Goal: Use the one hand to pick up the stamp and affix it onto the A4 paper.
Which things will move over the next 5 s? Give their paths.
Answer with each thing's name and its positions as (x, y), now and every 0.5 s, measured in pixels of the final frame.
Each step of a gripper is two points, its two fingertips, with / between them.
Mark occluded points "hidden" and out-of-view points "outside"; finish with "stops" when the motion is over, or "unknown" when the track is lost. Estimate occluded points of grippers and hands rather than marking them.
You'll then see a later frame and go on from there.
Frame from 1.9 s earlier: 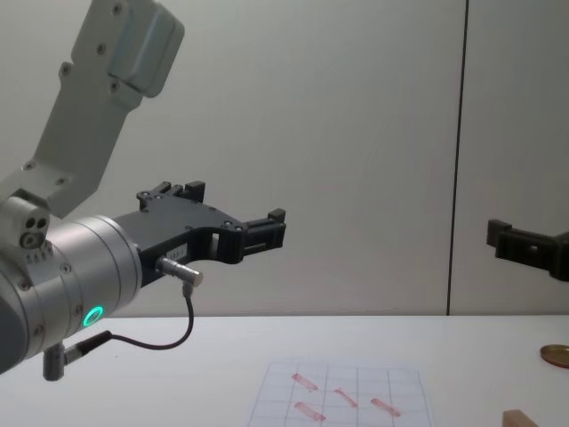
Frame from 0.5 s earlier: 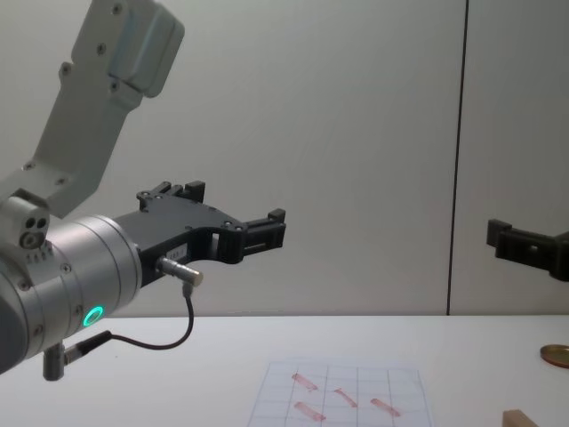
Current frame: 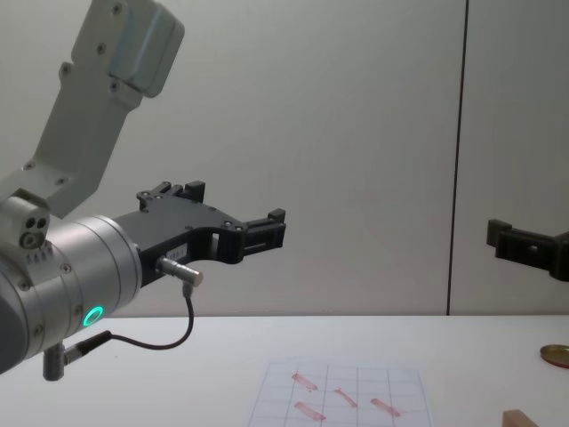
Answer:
robot's right gripper: (487, 233)/(567, 220) (487, 233)/(567, 220) (487, 233)/(567, 220) (489, 240)/outside (486, 272)/(567, 258) (481, 303)/(561, 289) (487, 339)/(562, 324) (492, 374)/(565, 359) (487, 407)/(558, 391) (497, 423)/(546, 411) outside/(529, 425)

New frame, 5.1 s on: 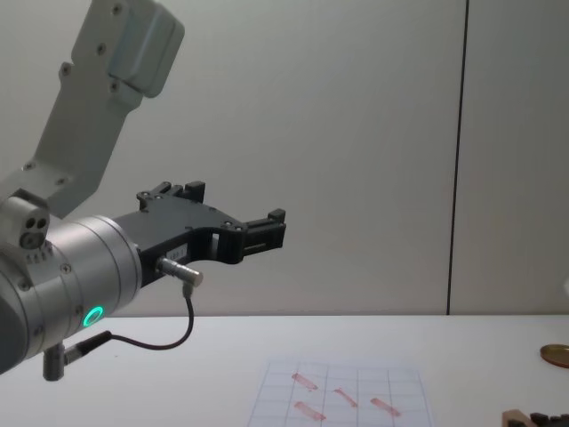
wooden block stamp: (520, 423) (526, 425) (529, 418) (508, 387) (460, 340) (416, 375) (372, 410) (344, 425) hidden hidden (343, 425)
robot's right gripper: outside outside outside (505, 370)/(521, 366) (449, 332)/(464, 328) (381, 372)/(395, 365) (354, 419)/(368, 411) outside outside outside outside

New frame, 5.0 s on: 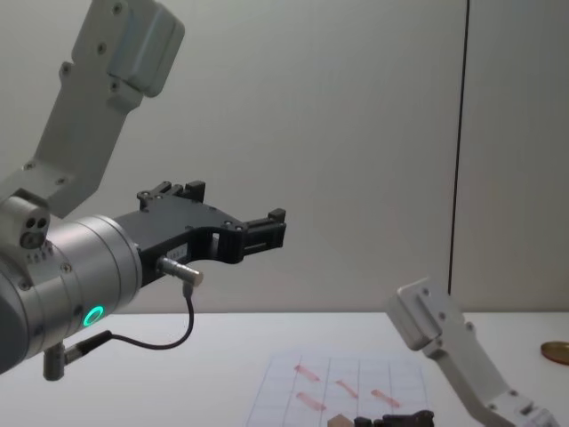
wooden block stamp: (343, 425) (354, 375) (392, 350) (457, 361) (509, 385) (519, 407) (521, 418) (527, 421) stops
robot's right gripper: outside (340, 366)/(354, 358) (375, 339)/(390, 332) (447, 360)/(462, 353) (500, 387)/(515, 380) (511, 408)/(526, 401) (513, 425)/(529, 420) outside/(536, 424) outside/(551, 422) (500, 420)/(567, 394) (509, 376)/outside

